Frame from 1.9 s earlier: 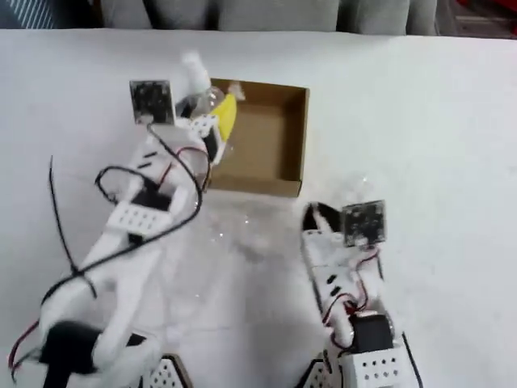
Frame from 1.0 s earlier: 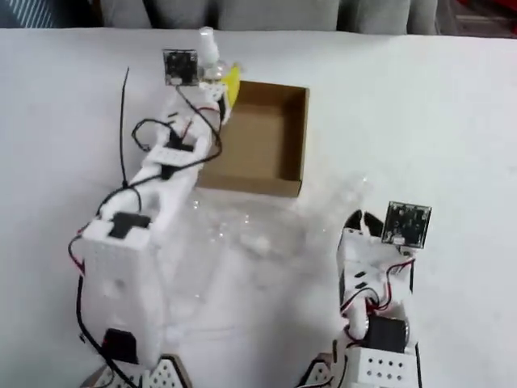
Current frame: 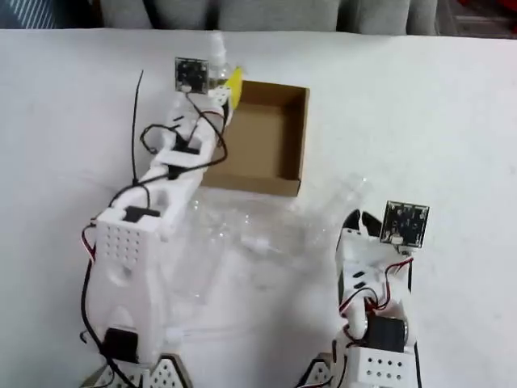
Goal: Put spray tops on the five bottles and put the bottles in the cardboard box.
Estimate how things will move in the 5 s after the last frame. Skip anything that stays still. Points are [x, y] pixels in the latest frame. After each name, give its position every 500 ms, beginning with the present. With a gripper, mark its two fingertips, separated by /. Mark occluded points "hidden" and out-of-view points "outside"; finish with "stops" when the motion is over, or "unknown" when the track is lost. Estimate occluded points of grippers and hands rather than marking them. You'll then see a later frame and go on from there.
clear bottle with spray top: [218, 75] [220, 79] [218, 77] [215, 75] [222, 84] stops
left gripper: [205, 71]/[240, 67] [207, 74]/[241, 69] [202, 75]/[240, 73] [197, 76]/[240, 77] [199, 80]/[245, 80] [200, 81]/[246, 79] [201, 102]/[248, 110] [174, 137]/[205, 143] [139, 175]/[150, 175] [141, 207]/[150, 207] [148, 217]/[159, 215]

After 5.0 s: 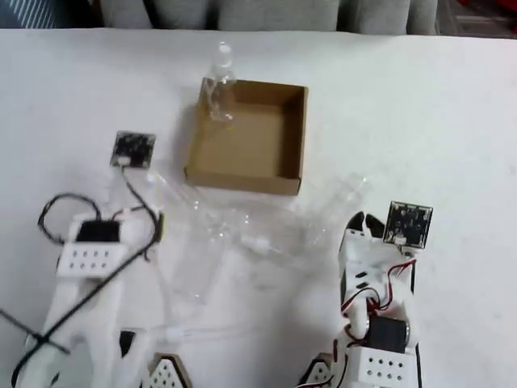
clear plastic bottle: [202, 264] [202, 264] [202, 264] [201, 264] [200, 264] [199, 262] [199, 253] [154, 238] [98, 240] [72, 241] [61, 236]
left gripper: [148, 217]/[159, 215] [192, 231]/[204, 234] [204, 241]/[238, 259] [203, 243]/[237, 259] [202, 245]/[236, 259] [202, 244]/[232, 258] [202, 232]/[232, 244] [148, 211]/[184, 214] [78, 211]/[116, 205] [44, 219]/[80, 203] [34, 221]/[68, 204]
right gripper: [361, 212]/[368, 213] [361, 212]/[368, 213] [361, 212]/[368, 213] [361, 212]/[368, 213] [361, 212]/[368, 213] [361, 212]/[368, 213] [361, 212]/[368, 213] [361, 212]/[368, 213] [348, 200]/[357, 200] [276, 208]/[285, 205] [209, 240]/[216, 235]

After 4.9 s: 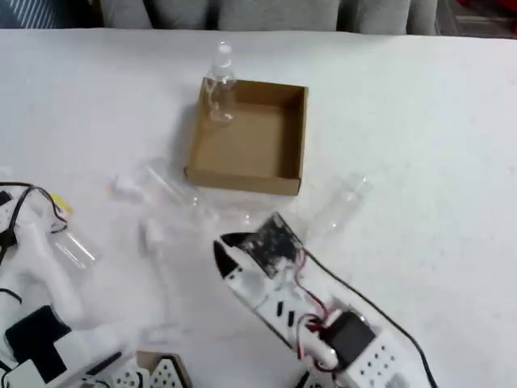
left gripper: [34, 221]/[68, 204] [34, 221]/[68, 204] [34, 221]/[68, 204] [33, 218]/[67, 199] [36, 215]/[72, 198] [40, 213]/[76, 197] stops
right gripper: [215, 240]/[221, 236] [186, 238]/[194, 232] [171, 251]/[179, 243] [165, 254]/[175, 244] [158, 255]/[171, 242] [150, 254]/[168, 240] [148, 249]/[170, 237] [145, 245]/[170, 234] [144, 242]/[167, 233] [147, 238]/[163, 232] [149, 227]/[166, 221]

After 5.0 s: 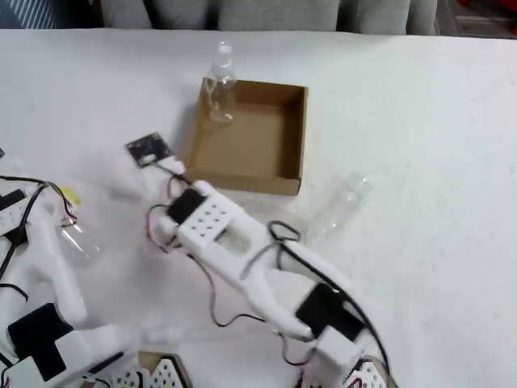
clear plastic bottle: [68, 232] [90, 217] [147, 194] [211, 206] [231, 224] [207, 217] [189, 207] [189, 207] [187, 207] [183, 206] [182, 206]
white spray top with tube: [162, 246] [241, 220] [330, 185] [365, 165] [341, 137] [260, 77] [211, 73] [214, 110] [197, 110] [181, 100] [173, 87]
left gripper: [40, 213]/[76, 196] [58, 189]/[97, 179] [125, 167]/[168, 163] [199, 178]/[241, 192] [226, 195]/[266, 217] [201, 189]/[245, 207] [180, 182]/[223, 198] [180, 181]/[223, 199] [179, 180]/[221, 199] [176, 179]/[217, 199] [175, 178]/[216, 199]
right gripper: [149, 227]/[166, 221] [229, 199]/[246, 193] [322, 165]/[342, 170] [360, 147]/[381, 154] [337, 119]/[365, 122] [248, 58]/[292, 49] [191, 60]/[247, 38] [195, 103]/[250, 78] [176, 100]/[222, 75] [160, 88]/[198, 65] [154, 78]/[187, 57]

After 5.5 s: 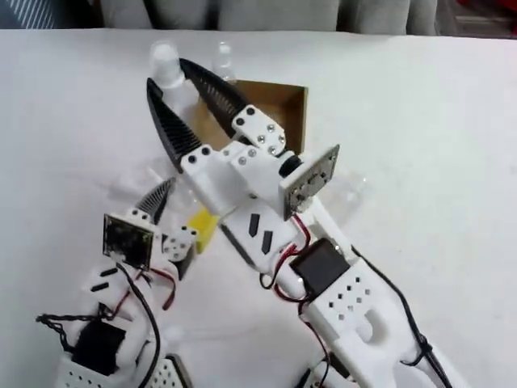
clear plastic bottle: [181, 205] [170, 199] stops
white spray top with tube: [169, 86] [169, 86] [167, 87] [160, 108] [153, 128] [160, 139] [168, 157] [170, 164] [170, 169] stops
left gripper: [174, 178]/[215, 198] [158, 175]/[204, 191] [157, 175]/[203, 190] [156, 176]/[203, 188] [154, 177]/[203, 186] [153, 177]/[203, 184] [154, 178]/[204, 182] stops
right gripper: [149, 78]/[180, 57] [149, 78]/[180, 57] [147, 81]/[178, 61] [138, 101]/[166, 82] [129, 121]/[155, 102] [138, 129]/[164, 112] [149, 146]/[174, 129] [153, 155]/[179, 138] [155, 161]/[185, 142] [165, 175]/[210, 143] [200, 171]/[226, 152]

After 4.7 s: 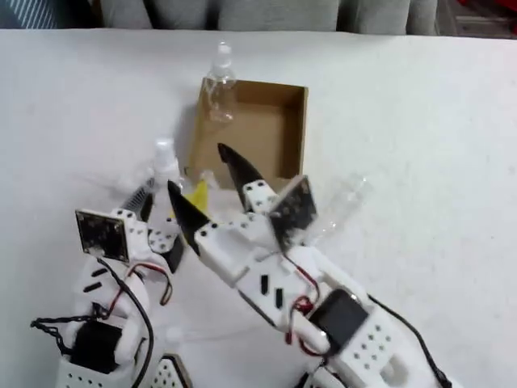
clear plastic bottle: [170, 200] [170, 200] [174, 199] [177, 199] [178, 196] [178, 179] [183, 175] [198, 157] [206, 159] [211, 169] [216, 178]
white spray top with tube: [167, 171] [167, 171] [170, 170] [172, 170] [171, 167] [164, 159] [170, 155] [191, 120] [200, 119] [204, 129] [208, 138]
left gripper: [153, 178]/[204, 179] [153, 178]/[205, 180] [154, 174]/[206, 177] [156, 175]/[207, 180] [155, 171]/[208, 173] [145, 158]/[204, 156] [152, 154]/[212, 155] [177, 126]/[227, 129] [186, 128]/[234, 131] [190, 138]/[239, 141] [194, 149]/[244, 150]
right gripper: [170, 180]/[220, 143] [220, 165]/[229, 158] [291, 163]/[302, 158] [314, 177]/[326, 175] [321, 183]/[331, 183] [318, 184]/[330, 183] [293, 193]/[304, 190] [273, 201]/[284, 198] [255, 210]/[265, 205] [237, 220]/[246, 212] [218, 230]/[226, 219]

